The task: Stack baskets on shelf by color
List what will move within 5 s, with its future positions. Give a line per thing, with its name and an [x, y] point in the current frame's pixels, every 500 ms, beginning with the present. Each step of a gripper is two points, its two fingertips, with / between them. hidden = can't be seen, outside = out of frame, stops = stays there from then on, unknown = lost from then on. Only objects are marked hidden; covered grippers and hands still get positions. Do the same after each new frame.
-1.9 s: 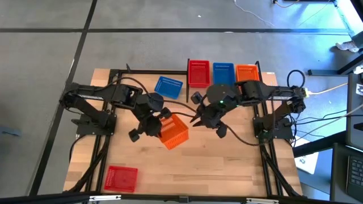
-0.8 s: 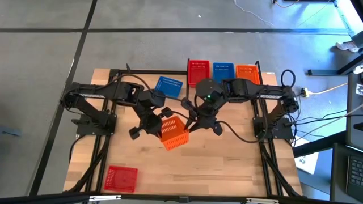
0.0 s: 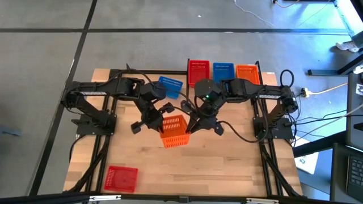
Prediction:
orange plastic basket: [175, 131] [176, 131] [178, 129] [181, 126] [187, 111] [212, 84] [244, 67] [254, 71] [255, 75] [255, 76] [251, 77]
robot's left gripper: [165, 132]/[165, 132] [169, 129]/[168, 129] [174, 123]/[171, 126] [172, 122]/[169, 126] [167, 118]/[165, 122] [162, 114]/[160, 118] [169, 94]/[168, 98] [176, 79]/[176, 83] [177, 82]/[176, 86] stops
robot's right gripper: [188, 134]/[186, 133] [188, 134]/[188, 134] [189, 132]/[189, 132] [194, 132]/[193, 132] [194, 122]/[194, 122] [208, 89]/[208, 89] [246, 63]/[246, 63] [251, 60]/[251, 60] [253, 65]/[253, 65] stops

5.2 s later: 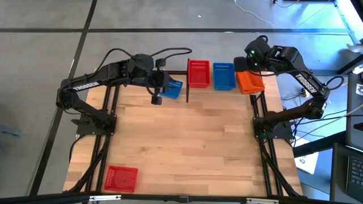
robot's right gripper: [245, 64]/[248, 64] [242, 70]/[242, 70] [243, 72]/[243, 72] [244, 75]/[244, 75] [242, 71]/[242, 71] [245, 68]/[245, 68] [245, 71]/[245, 71] [247, 64]/[247, 64] [248, 68]/[248, 68] [249, 70]/[249, 70] [247, 72]/[247, 72]

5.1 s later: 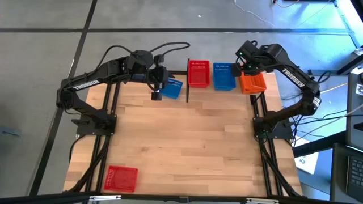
red plastic basket: [121, 178] [121, 178] [121, 178] [121, 178] [121, 178] [121, 178] [121, 178] [121, 178] [121, 178] [123, 175] [128, 168]
robot's left gripper: [175, 78]/[175, 82] [175, 78]/[175, 82] [175, 78]/[175, 82] [162, 79]/[162, 83] [139, 112]/[140, 115] [128, 139]/[127, 143] [125, 158]/[124, 162] [128, 164]/[128, 167] [129, 166]/[128, 169] [128, 163]/[128, 166] [134, 162]/[134, 162]
robot's right gripper: [247, 72]/[247, 72] [247, 67]/[247, 67] [246, 70]/[246, 70] [229, 71]/[229, 71] [220, 87]/[220, 87] [218, 107]/[218, 107] [218, 120]/[218, 120] stops

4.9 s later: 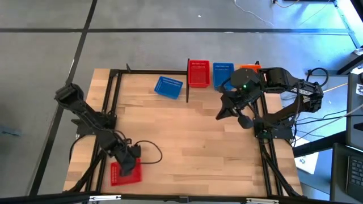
red plastic basket: [126, 172] [144, 141] [166, 87] [191, 63] [199, 63] [195, 65] [198, 68] [199, 70] stops
robot's left gripper: [133, 162]/[133, 163] [144, 135]/[144, 135] [160, 75]/[160, 75] [187, 50]/[187, 50] [193, 55]/[193, 55] [189, 57]/[189, 57] [192, 60]/[192, 60] [193, 64]/[193, 64] stops
robot's right gripper: [217, 120]/[217, 120] [213, 107]/[213, 107] [219, 87]/[219, 87] [224, 77]/[224, 77] [227, 73]/[227, 73] stops

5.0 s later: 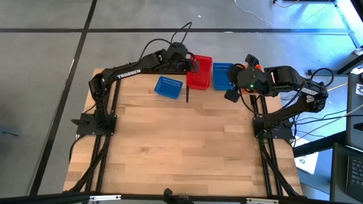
robot's left gripper: [194, 64]/[194, 64] [192, 63]/[193, 64] [194, 64]/[194, 64] [193, 64]/[195, 65] [191, 59]/[193, 60] [179, 65]/[181, 67] [176, 66]/[177, 69] [172, 69]/[174, 72] [164, 84]/[165, 86] [168, 92]/[167, 94] [164, 90]/[163, 92]
robot's right gripper: [227, 73]/[227, 73] [227, 73]/[227, 73] [227, 73]/[227, 73] [227, 73]/[227, 73] [225, 78]/[225, 78] [207, 100]/[207, 100] [204, 95]/[204, 95] [204, 92]/[204, 92] [213, 84]/[213, 84] [227, 72]/[227, 72] [229, 68]/[229, 68]

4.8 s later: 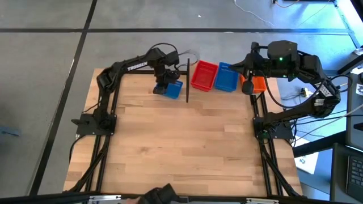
blue plastic basket: [168, 87] [168, 87] [168, 88] [168, 88] [167, 87] [163, 81] [158, 67] [161, 61] [168, 65] [171, 68] [173, 72]
robot's left gripper: [165, 92]/[165, 94] [160, 85]/[160, 87] [159, 91]/[158, 93] [159, 93]/[158, 95] [159, 96]/[159, 96] [154, 92]/[154, 92] [151, 78]/[151, 78] [156, 68]/[156, 68] [157, 68]/[157, 68] [160, 71]/[160, 71] [162, 75]/[162, 75]
robot's right gripper: [229, 68]/[229, 68] [229, 68]/[229, 68] [229, 68]/[229, 68] [230, 65]/[230, 65] [230, 65]/[230, 65] [230, 65]/[230, 65] [228, 65]/[228, 65] [214, 64]/[216, 58] [186, 57]/[188, 51] [178, 65]/[180, 60] [181, 65]/[183, 59]

